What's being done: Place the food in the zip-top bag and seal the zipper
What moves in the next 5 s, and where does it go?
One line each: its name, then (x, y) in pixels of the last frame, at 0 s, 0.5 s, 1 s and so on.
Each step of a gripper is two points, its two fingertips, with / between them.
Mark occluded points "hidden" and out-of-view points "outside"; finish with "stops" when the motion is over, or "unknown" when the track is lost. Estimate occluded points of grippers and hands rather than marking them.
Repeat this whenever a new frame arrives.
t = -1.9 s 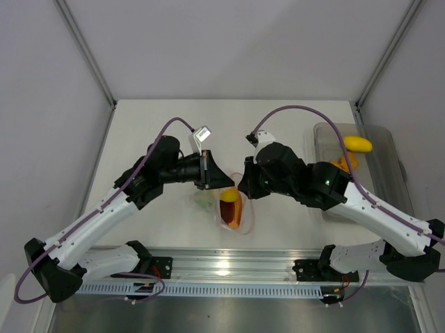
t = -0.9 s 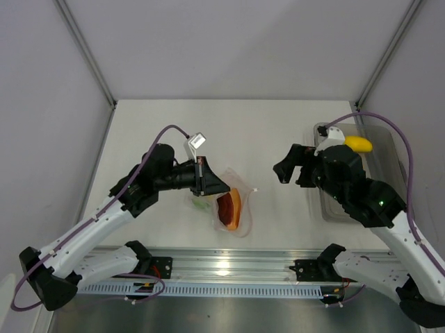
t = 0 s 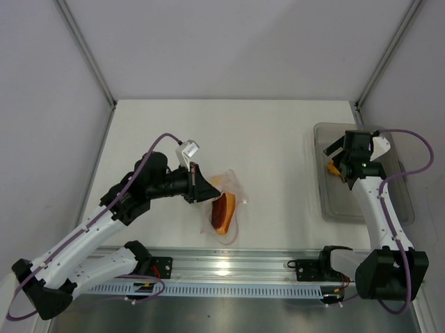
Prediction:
clear zip-top bag: (222, 205) (225, 195) (230, 190) (232, 188) (232, 188) (232, 188) (232, 187) (232, 187) (232, 189) (231, 195) (238, 209)
small yellow toy fruit: (216, 182) (220, 174) hidden hidden hidden hidden hidden hidden hidden (214, 194) (228, 206)
yellow toy mango: hidden (357, 144) (357, 144) (357, 144) (356, 144) (356, 145) (354, 145) (350, 146) (350, 133) (338, 129) (309, 149)
lumpy orange toy food: (341, 166) (341, 167) (338, 161) (337, 158) stops
orange and dark red toy food slice: (223, 213) (226, 206) (230, 202) (232, 200) (232, 200) (232, 199) (232, 199) (233, 200) (231, 200) (232, 205) (244, 220)
green toy vegetable: hidden hidden (197, 187) (197, 187) (197, 186) (197, 185) (197, 184) (197, 184) hidden (201, 195) (213, 219)
robot's left gripper: (220, 192)/(220, 192) (228, 190)/(228, 190) (235, 186)/(235, 186) (239, 185)/(239, 185) (238, 184)/(238, 184) (239, 183)/(239, 183) (240, 184)/(240, 184) (240, 185)/(240, 185) (237, 189)/(237, 189) (238, 188)/(238, 188) (241, 190)/(241, 190)
robot's right gripper: (333, 153)/(349, 172) (349, 156)/(357, 177) (344, 146)/(351, 166) (348, 141)/(354, 161) (355, 134)/(359, 155) (352, 138)/(357, 157) (352, 141)/(355, 153) (345, 141)/(350, 153) (345, 134)/(352, 146) (334, 129)/(346, 137) (293, 166)/(305, 162)

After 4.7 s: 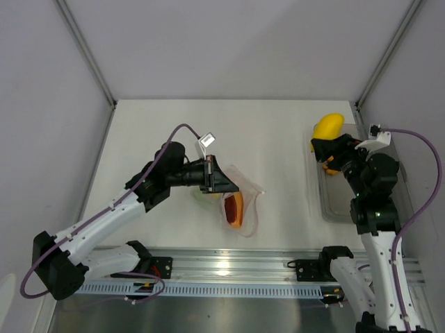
clear zip-top bag: (231, 200) (243, 215) (241, 211) (244, 205) (241, 204) (239, 204) (236, 203) (228, 205) (223, 206) (223, 204) (228, 195)
small yellow toy fruit: (214, 194) (236, 214) (235, 212) hidden (235, 201) (228, 203) (222, 205) (218, 205) (216, 202) (219, 187) (222, 170)
yellow toy mango: (327, 130) (296, 161) (276, 176) (248, 201) (250, 198) (243, 196) (237, 194) (230, 194) (225, 192) (228, 184) (229, 171)
orange and dark red toy food slice: (234, 209) (251, 227) (249, 224) (255, 220) (250, 216) (249, 213) (248, 211) (240, 213) (233, 214) (229, 215) (231, 207)
green toy vegetable: (201, 195) (220, 233) (218, 225) (224, 218) (219, 218) (217, 220) (214, 221) (208, 220) (203, 218) (202, 205) hidden
robot's left gripper: (239, 189)/(239, 189) (241, 188)/(241, 188) (245, 183)/(245, 183) (249, 179)/(249, 179) (243, 178)/(243, 178) (242, 179)/(242, 179) (241, 182)/(241, 182) (225, 186)/(225, 186) (212, 186)/(212, 186) (216, 186)/(216, 186) (229, 183)/(229, 183)
robot's right gripper: (314, 140)/(327, 143) (289, 175)/(299, 167) (271, 191)/(277, 181) (250, 217)/(255, 204) (251, 213)/(260, 202) (247, 211)/(259, 198) (250, 210)/(264, 195) (253, 199)/(271, 185) (273, 148)/(298, 147) (341, 133)/(354, 153) (339, 144)/(348, 166)

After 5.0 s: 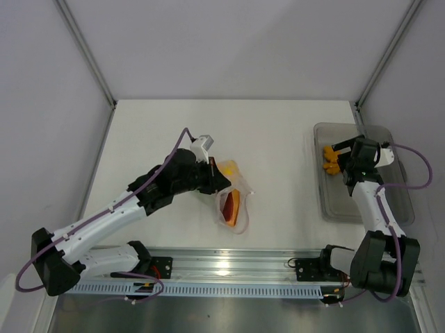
lumpy orange toy food: (335, 160) (334, 159) (334, 158) (333, 157) (332, 156) (332, 155) (332, 155) (332, 153) (334, 153) (336, 148) (329, 148)
robot's left gripper: (230, 183)/(230, 183) (233, 185)/(233, 185) (238, 187)/(238, 187) (239, 187)/(239, 187) (239, 188)/(239, 188) (239, 188)/(239, 188) (240, 190)/(240, 190) (240, 190)/(240, 190) (240, 190)/(240, 190) (237, 194)/(237, 194) (231, 196)/(231, 196)
robot's right gripper: (338, 146)/(346, 168) (328, 161)/(336, 181) (326, 160)/(331, 175) (325, 166)/(327, 172) (332, 168)/(332, 168) (327, 167)/(332, 178) (331, 163)/(334, 172) (330, 165)/(331, 167) (333, 166)/(334, 168) (340, 164)/(341, 166) (332, 163)/(334, 165)

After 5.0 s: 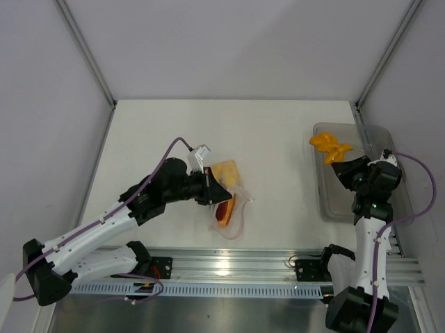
clear zip-top bag: (227, 198) (235, 213) (234, 222) (240, 212) (247, 204) (253, 197) (258, 194) (258, 196) (256, 198) (256, 199) (258, 203)
small yellow toy fruit: (220, 171) (225, 190) (229, 222) hidden hidden hidden (244, 195) (245, 193) hidden hidden hidden
yellow toy mango: (230, 174) (236, 191) (240, 213) hidden hidden hidden hidden hidden hidden hidden hidden
lumpy orange toy food: (330, 148) (300, 153) (281, 170) (275, 177) (273, 183) (272, 186) (275, 178) (273, 188) (268, 195) (264, 199) (265, 199)
orange and dark red toy food slice: (225, 209) (234, 225) (240, 238) (248, 228) (253, 219) (258, 211) (265, 209) (264, 212) (258, 214) (256, 214) (259, 217)
green toy vegetable: hidden hidden (210, 239) (218, 230) (224, 219) (230, 210) (232, 210) (232, 206) (232, 207) (232, 204) (234, 210)
robot's left gripper: (231, 196)/(231, 196) (238, 206)/(238, 206) (235, 188)/(235, 188) (246, 180)/(246, 180) (255, 172)/(255, 172) (261, 163)/(261, 163) (261, 162)/(261, 162) (268, 167)/(268, 167) (272, 168)/(272, 168) (271, 169)/(271, 169) (266, 176)/(266, 176)
robot's right gripper: (334, 164)/(335, 166) (314, 168)/(316, 168) (300, 181)/(301, 180) (281, 192)/(283, 191) (297, 187)/(299, 186) (292, 191)/(295, 189) (293, 187)/(295, 185) (292, 198)/(295, 198) (288, 202)/(291, 201) (282, 205)/(285, 204) (281, 204)/(284, 204)

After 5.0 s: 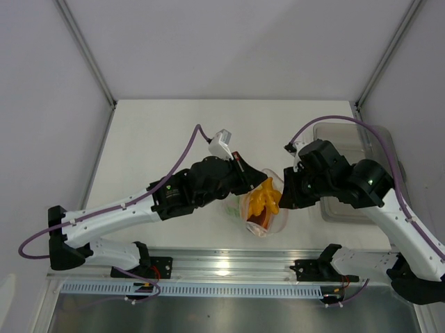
clear zip-top bag: (258, 203) (261, 204) (260, 209) (251, 219) (238, 223) (225, 227) (216, 228) (218, 229) (220, 232) stops
small yellow toy fruit: hidden (247, 203) hidden hidden hidden hidden hidden hidden hidden hidden (244, 228)
yellow toy mango: hidden (263, 192) (263, 197) (251, 215) (240, 215) (228, 216) (220, 214) (222, 217) (224, 220) stops
lumpy orange toy food: (265, 198) (262, 209) (259, 211) (250, 226) (237, 228) (225, 229) (216, 226) (218, 230) (220, 233) (219, 231) (222, 233)
orange and dark red toy food slice: (259, 217) (267, 218) (263, 224) (251, 239) (236, 242) (221, 245) (209, 243) (213, 246) (218, 248) (219, 246) (225, 247)
green toy vegetable: (234, 210) (235, 213) (235, 211) (238, 220) (226, 218) (215, 217) (207, 215) (209, 218) (211, 221) (212, 219) (214, 224)
robot's left gripper: (266, 176)/(266, 176) (267, 177)/(267, 177) (268, 181)/(268, 181) (246, 186)/(246, 186) (224, 193)/(224, 193) (225, 195)/(225, 195) (228, 197)/(228, 197) stops
robot's right gripper: (281, 204)/(284, 204) (275, 202)/(289, 199) (291, 196)/(304, 193) (301, 196)/(316, 191) (266, 206)/(271, 198) (248, 225)/(249, 215) (243, 229)/(244, 220) (241, 228)/(243, 213) (239, 233)/(241, 218) (235, 223)/(237, 216) (237, 212)/(237, 211)

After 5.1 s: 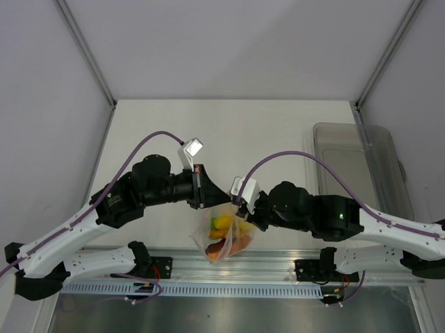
clear zip-top bag: (223, 232) (224, 221) (226, 214) (233, 215) (235, 226) (238, 233) (233, 232) (229, 231) (229, 233) (229, 234) (222, 234)
small yellow toy fruit: (244, 228) (243, 218) (256, 226) (267, 230) (269, 242) (275, 253) (270, 247) (267, 242) (266, 242) (265, 244) (258, 243)
yellow toy mango: (227, 222) (227, 217) (232, 218) (245, 222) (250, 233) (261, 242) (257, 238) (255, 234) (254, 234) (253, 236) (246, 234)
lumpy orange toy food: (222, 233) (223, 228) (238, 225) (246, 227) (246, 236) (248, 243) (243, 240) (240, 237) (238, 235) (236, 236) (230, 236)
orange and dark red toy food slice: (226, 247) (225, 241) (229, 238) (234, 239) (235, 248) (238, 254) (235, 251) (232, 249) (231, 249) (229, 250) (223, 249)
robot's left gripper: (230, 198)/(230, 198) (206, 201)/(217, 206) (188, 190)/(198, 205) (206, 181)/(208, 217) (246, 194)/(241, 231) (251, 190)/(248, 226) (253, 196)/(251, 229) (243, 202)/(244, 226) (238, 209)/(239, 220) (237, 218)/(237, 218) (233, 218)/(233, 218)
robot's right gripper: (237, 211)/(237, 210) (242, 208)/(243, 208) (249, 204)/(249, 204) (248, 208)/(248, 207) (251, 220)/(252, 219) (249, 222)/(249, 222) (249, 223)/(249, 223) (250, 221)/(250, 220) (251, 218)/(252, 218) (251, 220)/(259, 209) (258, 231)/(263, 218)

